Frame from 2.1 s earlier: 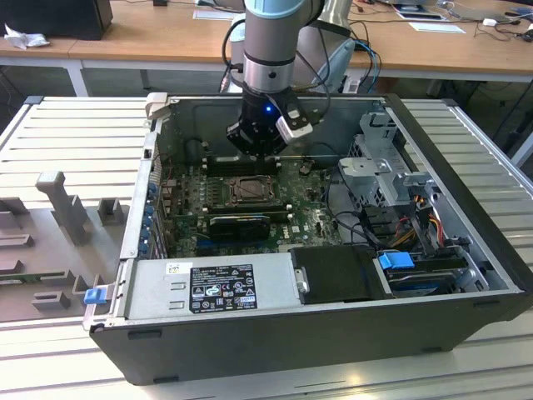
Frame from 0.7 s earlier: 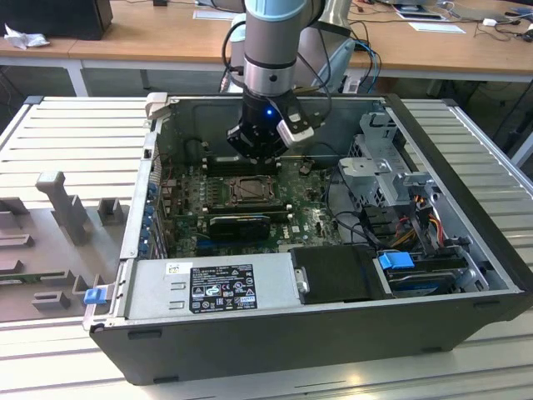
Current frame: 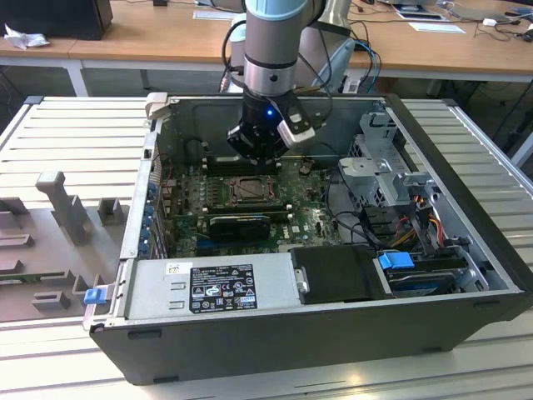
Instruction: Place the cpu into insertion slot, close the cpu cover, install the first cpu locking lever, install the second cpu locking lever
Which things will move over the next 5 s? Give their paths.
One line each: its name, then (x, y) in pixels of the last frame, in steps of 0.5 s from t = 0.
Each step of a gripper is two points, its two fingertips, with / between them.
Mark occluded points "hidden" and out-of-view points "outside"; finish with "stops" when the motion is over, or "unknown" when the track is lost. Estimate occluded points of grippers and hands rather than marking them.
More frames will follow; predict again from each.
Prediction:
gripper: (260, 173)/(260, 173) (260, 172)/(260, 172) (261, 174)/(260, 174) (261, 181)/(261, 181) stops

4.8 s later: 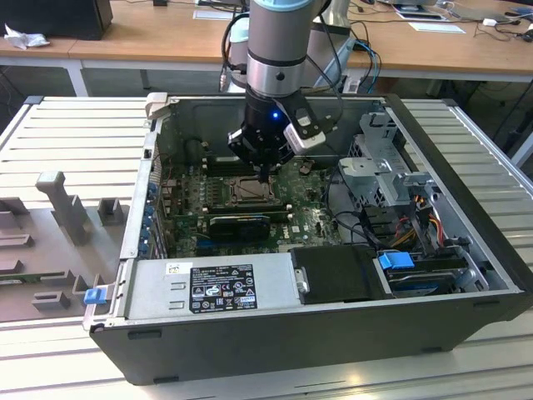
gripper: (263, 181)/(263, 181) (264, 183)/(263, 183) (264, 189)/(264, 189) (260, 193)/(260, 193) (254, 194)/(254, 194) (249, 196)/(249, 196) (246, 196)/(246, 196) (245, 194)/(245, 194) (243, 196)/(243, 196) stops

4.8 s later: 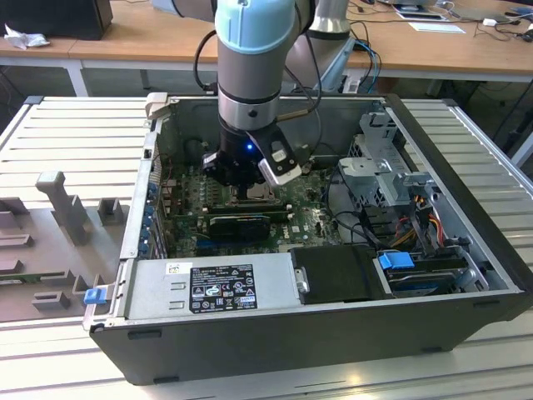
gripper: (242, 197)/(242, 197) (240, 200)/(240, 200) (236, 201)/(235, 201) (233, 200)/(233, 200) (232, 203)/(232, 203) (231, 204)/(230, 204) (229, 204)/(229, 204) (229, 204)/(229, 204) (228, 204)/(228, 204) (228, 203)/(228, 203) (228, 198)/(228, 198)

